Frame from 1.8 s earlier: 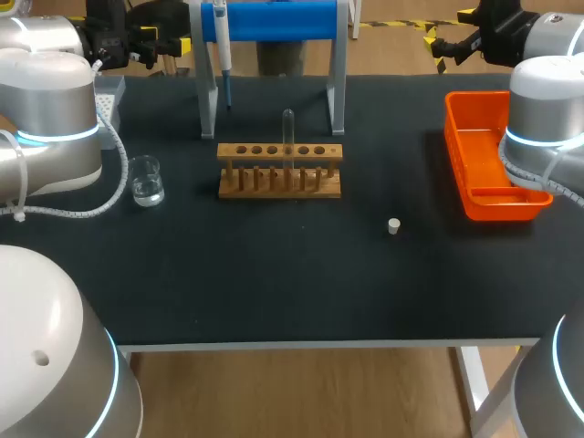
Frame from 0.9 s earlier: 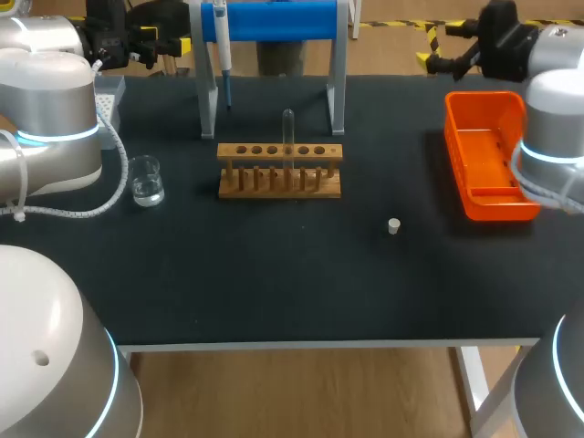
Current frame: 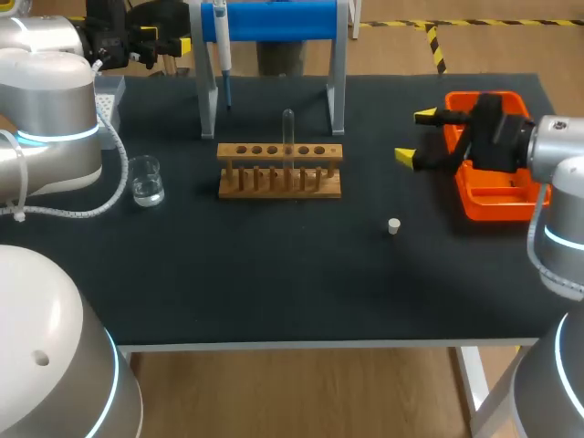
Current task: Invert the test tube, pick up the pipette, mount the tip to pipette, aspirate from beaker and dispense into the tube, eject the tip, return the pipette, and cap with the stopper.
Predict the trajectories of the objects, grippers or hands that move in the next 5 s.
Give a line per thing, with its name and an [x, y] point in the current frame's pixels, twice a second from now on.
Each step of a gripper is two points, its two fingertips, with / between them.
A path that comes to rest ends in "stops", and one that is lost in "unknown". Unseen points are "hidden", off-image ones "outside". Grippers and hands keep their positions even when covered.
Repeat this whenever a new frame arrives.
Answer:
robot's left gripper: [158, 32]/[187, 42] [158, 32]/[187, 42] [175, 57]/[207, 74] [193, 98]/[225, 121] [194, 133]/[227, 154] stops
robot's right gripper: [395, 151]/[411, 119] [392, 154]/[408, 122] [391, 154]/[408, 122] [391, 153]/[408, 122] [391, 153]/[408, 122] [391, 153]/[408, 122] [392, 134]/[404, 100] [368, 127]/[369, 93] [335, 135]/[331, 102] [309, 139]/[305, 107] [291, 141]/[287, 111]

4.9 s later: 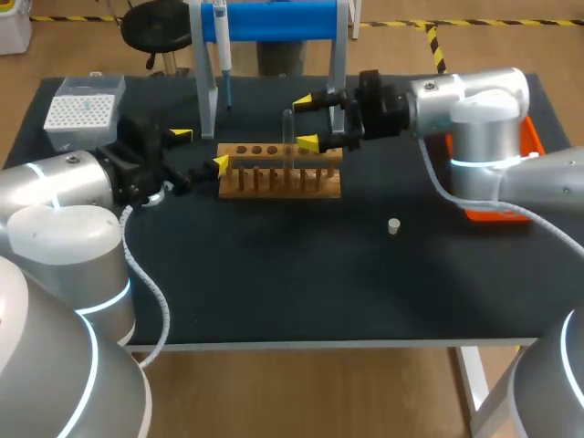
clear glass test tube: [288, 150] [288, 150] [288, 150] [288, 146] [286, 140] [286, 133] [286, 127] [287, 122] [293, 120] [301, 124] [312, 135]
robot's right gripper: [294, 141]/[290, 110] [280, 145]/[277, 115] [278, 141]/[276, 118] [276, 132]/[275, 125] [274, 124]/[273, 118] [273, 113]/[273, 106] [273, 105]/[272, 99] [274, 99]/[274, 92] [280, 98]/[279, 92] [291, 94]/[291, 90] [301, 89]/[302, 91]

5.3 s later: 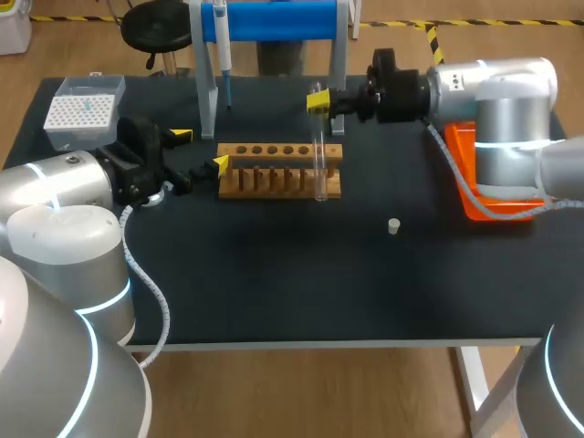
robot's left gripper: [193, 135]/[225, 157] [193, 135]/[225, 157] [193, 135]/[225, 157] [193, 135]/[225, 157] [193, 134]/[225, 156] [204, 105]/[231, 144] [198, 103]/[220, 152] [215, 103]/[230, 151] [253, 119]/[259, 161] [287, 126]/[286, 167] [308, 136]/[304, 174]

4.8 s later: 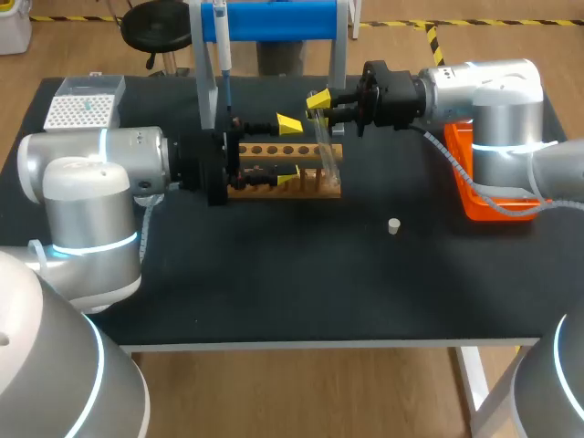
robot's left gripper: [301, 132]/[298, 170] [313, 137]/[310, 174] [331, 135]/[327, 172] [340, 134]/[336, 169] [340, 139]/[336, 165] [343, 141]/[340, 164] [341, 149]/[340, 157] stops
robot's right gripper: [304, 106]/[303, 114] [304, 106]/[303, 114] [304, 106]/[303, 114] [304, 106]/[303, 114] [304, 106]/[303, 114] [304, 106]/[303, 114] [304, 105]/[303, 113] [304, 101]/[303, 117] [305, 91]/[302, 127] [312, 93]/[311, 120] [349, 105]/[350, 114]

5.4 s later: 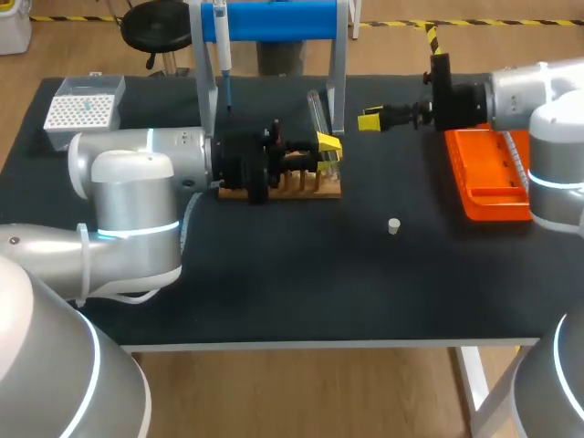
clear glass test tube: [323, 136] [323, 136] [323, 136] [323, 136] [323, 136] [323, 136] [323, 136] [322, 135] [315, 132] [308, 128] [301, 122]
robot's left gripper: [341, 149]/[340, 157] [341, 149]/[340, 157] [341, 149]/[340, 157] [341, 149]/[340, 157] [341, 149]/[340, 157] [341, 149]/[340, 157] [341, 149]/[340, 157] [341, 149]/[340, 157] [331, 142]/[331, 152] [317, 126]/[319, 137] [312, 104]/[314, 114]
robot's right gripper: [355, 122]/[360, 116] [354, 144]/[359, 125] [343, 158]/[350, 131] [331, 168]/[340, 138] [322, 171]/[333, 141] [315, 175]/[328, 145] stops

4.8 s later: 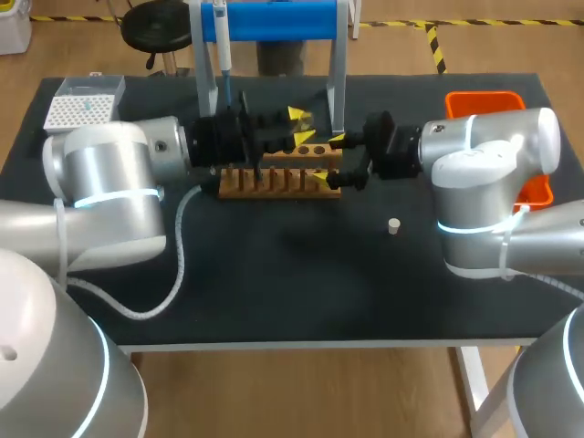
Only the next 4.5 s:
clear glass test tube: [304, 126] [296, 115] [297, 108] [299, 105] [295, 108] [294, 111] [292, 112] [291, 115] [290, 116] [290, 122]
robot's left gripper: [312, 118]/[315, 130] [310, 92]/[312, 101] [311, 87]/[314, 95] [313, 86]/[315, 93] [307, 88]/[310, 96] [305, 89]/[308, 96] [304, 90]/[306, 98] [301, 93]/[304, 100] [300, 95]/[302, 102] [299, 101]/[302, 108]

